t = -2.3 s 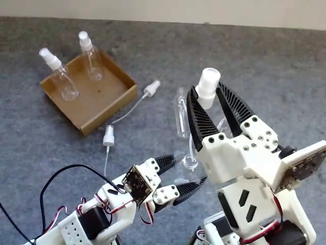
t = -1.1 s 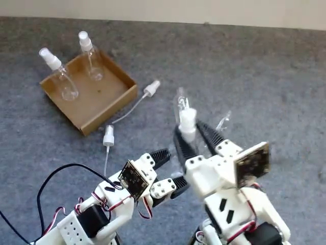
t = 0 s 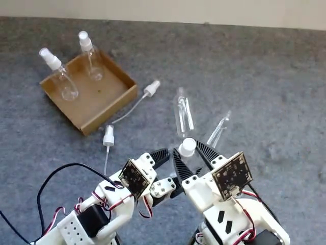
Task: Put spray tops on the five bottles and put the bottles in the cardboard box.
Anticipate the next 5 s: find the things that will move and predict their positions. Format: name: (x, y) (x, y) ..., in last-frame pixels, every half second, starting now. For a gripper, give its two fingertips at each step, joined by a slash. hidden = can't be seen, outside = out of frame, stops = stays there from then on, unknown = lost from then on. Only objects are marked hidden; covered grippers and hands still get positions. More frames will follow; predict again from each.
white spray top with tube: (187, 151) (175, 137) (161, 123) (145, 113) (135, 107) (141, 111) (147, 115) (148, 115) (146, 113) (147, 114) (150, 117)
clear plastic bottle: (185, 162) (176, 152) (163, 140) (151, 129) (146, 123) (153, 126) (160, 130) (161, 131) (159, 129) (161, 129) (164, 131)
left gripper: (169, 152)/(201, 168) (160, 143)/(193, 155) (146, 132)/(180, 139) (133, 123)/(168, 125) (128, 119)/(164, 118) (135, 122)/(172, 123) (141, 125)/(179, 128) (141, 126)/(180, 129) (140, 123)/(178, 127) (141, 124)/(180, 128) (144, 125)/(183, 130)
right gripper: (175, 149)/(196, 140) (176, 154)/(191, 143) (179, 155)/(191, 144) (182, 151)/(189, 146) (175, 151)/(179, 149) (165, 157)/(169, 154) (165, 159)/(169, 156) (169, 157)/(173, 154) (163, 159)/(167, 156) (156, 164)/(160, 160) (164, 157)/(168, 154)

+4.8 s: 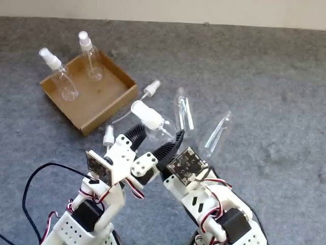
white spray top with tube: (150, 117) (151, 117) (151, 117) (150, 117) (155, 120) (158, 125) (156, 124) (150, 120) (148, 120) (149, 120) (149, 124)
clear plastic bottle: (164, 131) (164, 131) (164, 132) (164, 131) (167, 135) (169, 139) (168, 137) (164, 131) (162, 130) (163, 131) (165, 133)
left gripper: (144, 125)/(183, 130) (145, 126)/(184, 131) (145, 126)/(184, 131) (145, 125)/(184, 131) (148, 128)/(186, 135) (150, 131)/(188, 139) (149, 129)/(187, 137) (143, 125)/(183, 130) (142, 124)/(183, 128) (143, 125)/(183, 130) (144, 126)/(184, 131)
right gripper: (160, 161)/(164, 158) (171, 152)/(175, 149) (176, 146)/(180, 144) (159, 159)/(163, 156) (160, 161)/(164, 157) (170, 157)/(174, 153) (168, 157)/(172, 154) (157, 160)/(163, 155) (154, 158)/(162, 152) stops

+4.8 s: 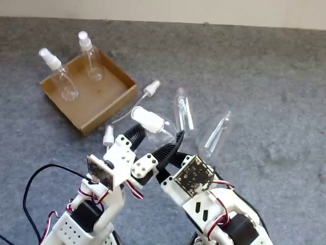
white spray top with tube: (150, 121) (147, 130) (141, 121) (107, 95) (90, 70) (100, 56) (105, 52) (109, 52) (111, 55) stops
clear plastic bottle: (164, 132) (166, 134) (157, 127) (124, 103) (105, 83) (110, 75) (114, 71) (118, 71) (118, 75) stops
left gripper: (143, 126)/(183, 131) (145, 128)/(185, 133) (138, 125)/(175, 126) (103, 103)/(141, 97) (85, 84)/(120, 77) (94, 74)/(122, 71) (100, 69)/(126, 66) (104, 67)/(128, 65) (105, 69)/(129, 67) (105, 69)/(129, 67) (105, 69)/(132, 67)
right gripper: (154, 158)/(163, 152) (157, 155)/(166, 149) (164, 152)/(169, 148) (164, 152)/(168, 149) (167, 148)/(171, 146) (172, 139)/(176, 137) stops

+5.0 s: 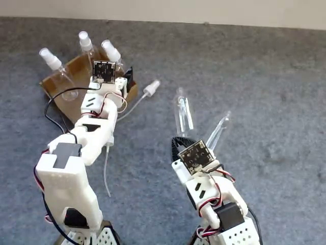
white spray top with tube: (113, 54) (108, 55) (108, 59) stops
clear plastic bottle: (120, 73) (116, 75) (116, 79) stops
clear plastic bottle: (184, 114) (184, 114) (184, 114) (184, 114) (184, 114) (184, 114) (184, 114) (184, 114) (183, 114) (180, 114) (173, 114)
left gripper: (105, 69)/(132, 67) (102, 70)/(128, 67) (102, 74)/(130, 73) (101, 75)/(130, 76) (98, 79)/(127, 80) (94, 87)/(124, 88) (116, 110)/(146, 114) (157, 114)/(183, 119) (171, 108)/(194, 112) (170, 109)/(193, 113) (163, 109)/(187, 112)
right gripper: (172, 139)/(176, 137) (172, 139)/(176, 137) (172, 139)/(176, 137) (172, 139)/(176, 137) (180, 136)/(184, 134) (195, 132)/(198, 131) (218, 143)/(222, 141) (223, 148)/(226, 146) stops

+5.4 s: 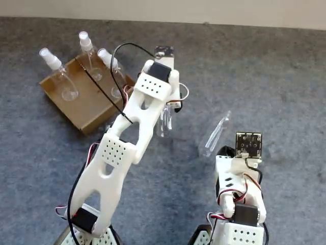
clear plastic bottle: (165, 113) (162, 112) (162, 112) (162, 112) (160, 111) (160, 106) (164, 85) (156, 84) (133, 96) (105, 113) (69, 138)
left gripper: (155, 108)/(178, 111) (153, 104)/(177, 106) (153, 108)/(179, 111) (152, 111)/(176, 114) (152, 110)/(174, 114) (153, 105)/(174, 109) (156, 83)/(181, 87) (146, 84)/(173, 88) (119, 104)/(149, 108) (89, 125)/(121, 128) (55, 149)/(88, 148)
right gripper: (223, 148)/(226, 146) (223, 148)/(226, 146) (223, 148)/(226, 146) (223, 148)/(226, 146) (223, 148)/(226, 146) (223, 148)/(226, 146) (223, 148)/(226, 146) (220, 149)/(223, 147) (205, 155)/(209, 153) (190, 161)/(195, 159) (174, 167)/(179, 163)

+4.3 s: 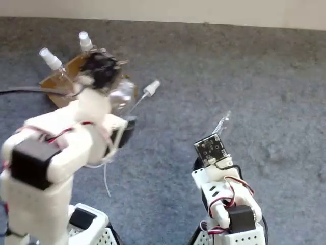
clear plastic bottle: (119, 104) (84, 128) (54, 150) (48, 162) (44, 163) (42, 163) (41, 164) (41, 164) (44, 162) (60, 153) (84, 141)
white spray top with tube: (108, 143) (108, 143) (108, 143) (108, 143) (108, 143) (107, 144) (106, 144) (105, 145) (112, 143) (133, 135) (161, 115)
left gripper: (102, 115)/(134, 120) (69, 139)/(101, 140) (41, 160)/(73, 157) (35, 167)/(67, 164) (32, 167)/(63, 162) (30, 168)/(60, 163) (28, 170)/(58, 164) (28, 170)/(58, 164) (31, 166)/(62, 162) (45, 156)/(76, 155) (70, 144)/(101, 146)
right gripper: (197, 159)/(201, 157) (180, 164)/(185, 161) (162, 165)/(169, 161) (136, 148)/(148, 142) (112, 141)/(129, 137) (103, 139)/(121, 136) (100, 139)/(115, 137) (99, 141)/(112, 139) (106, 137)/(117, 135) (123, 128)/(134, 123) (149, 110)/(161, 103)

